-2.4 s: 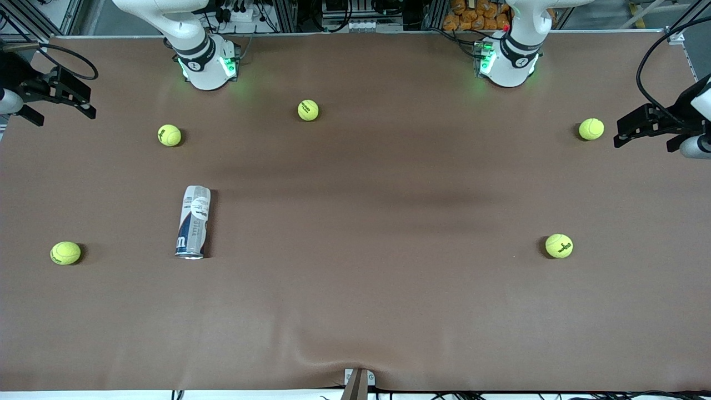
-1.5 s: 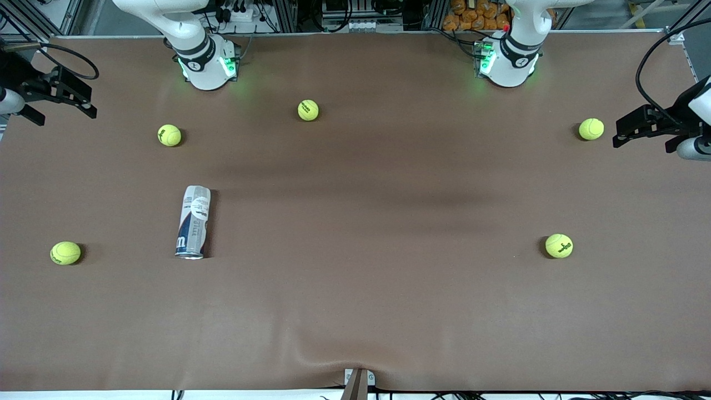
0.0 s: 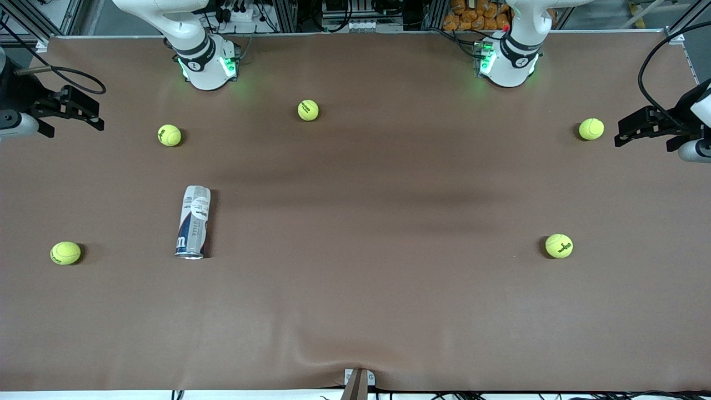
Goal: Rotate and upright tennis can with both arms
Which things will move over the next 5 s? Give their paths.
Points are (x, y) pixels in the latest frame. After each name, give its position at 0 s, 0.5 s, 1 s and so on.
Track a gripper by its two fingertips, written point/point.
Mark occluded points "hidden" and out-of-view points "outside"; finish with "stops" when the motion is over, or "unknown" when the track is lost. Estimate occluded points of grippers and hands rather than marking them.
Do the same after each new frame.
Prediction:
robot's right gripper: (55, 133)/(101, 126) (55, 133)/(101, 126) (61, 142)/(105, 137) (83, 157)/(124, 151) (123, 178)/(159, 171) (160, 193)/(192, 190) (169, 207)/(200, 206) (165, 214)/(196, 213) (168, 216)/(198, 215) (174, 215)/(203, 214) (175, 215)/(204, 214)

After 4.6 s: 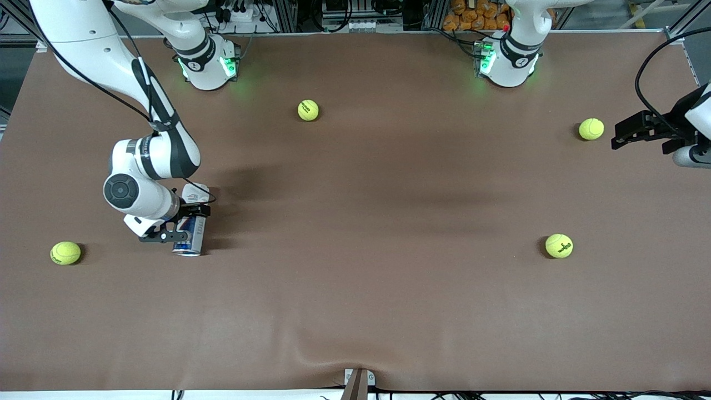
white and blue tennis ball can: (192, 220) (191, 220) (190, 221) (206, 223) (263, 217) (319, 202) (341, 198) (364, 194) (371, 200) (371, 206) (372, 198)
robot's left gripper: (614, 146)/(662, 149) (614, 146)/(661, 149) (614, 146)/(661, 149) (613, 146)/(660, 150) (613, 146)/(660, 150) (612, 146)/(658, 150) (612, 147)/(658, 151) (612, 147)/(658, 151) (611, 148)/(657, 152) (609, 149)/(655, 153) (593, 152)/(635, 158)
robot's right gripper: (174, 215)/(203, 214) (176, 215)/(203, 214) (177, 217)/(200, 216) (193, 220)/(218, 217) (247, 213)/(271, 203) (306, 206)/(321, 191) (346, 201)/(352, 183) (362, 203)/(364, 187) (369, 203)/(369, 185) (371, 200)/(375, 181) (308, 203)/(329, 180)

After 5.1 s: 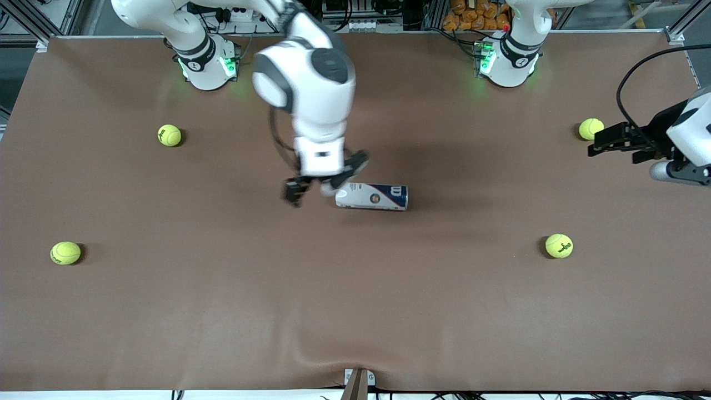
white and blue tennis ball can: (372, 197) (373, 182) (373, 167) (373, 173) (373, 176) (373, 178) (373, 172) (373, 171) (373, 171) (372, 175) (370, 181)
robot's left gripper: (590, 153)/(630, 159) (543, 164)/(571, 170) (517, 172)/(534, 177) (496, 171)/(508, 176) (463, 169)/(472, 178) (435, 173)/(441, 180) (417, 174)/(422, 181) (408, 174)/(413, 180) (401, 173)/(405, 177) (396, 175)/(397, 177) (396, 183)/(396, 183)
robot's right gripper: (294, 205)/(318, 183) (143, 211)/(191, 197) (18, 166)/(66, 166) (34, 159)/(79, 159) (40, 161)/(86, 159) (11, 141)/(59, 142) (13, 143)/(62, 143) stops

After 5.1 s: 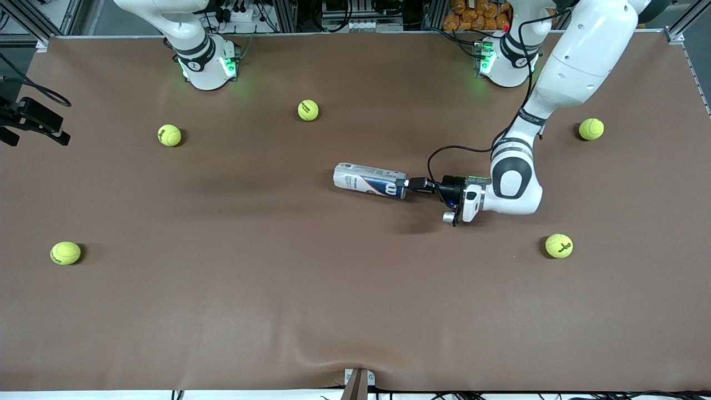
white and blue tennis ball can: (370, 181) (372, 177) (374, 172) (372, 168) (364, 160) (359, 162) stops
robot's left gripper: (395, 183)/(395, 183) (389, 176)/(390, 177) (388, 173)/(389, 173) (374, 167)/(376, 167) (354, 153)/(356, 153) (350, 155)/(351, 155) (344, 158)/(345, 157) (345, 159)/(347, 159) (339, 160)/(352, 157) (330, 158)/(350, 153) (326, 156)/(361, 148)

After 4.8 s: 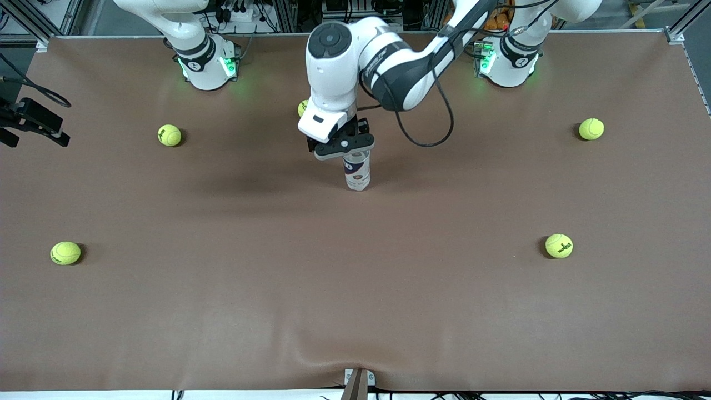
robot's left gripper: (323, 154)/(353, 148) (345, 171)/(380, 161) (391, 192)/(428, 181) (434, 211)/(474, 204) (500, 226)/(541, 223) (543, 221)/(586, 218) (573, 150)/(620, 145) (609, 120)/(659, 116) (614, 145)/(666, 142) stops

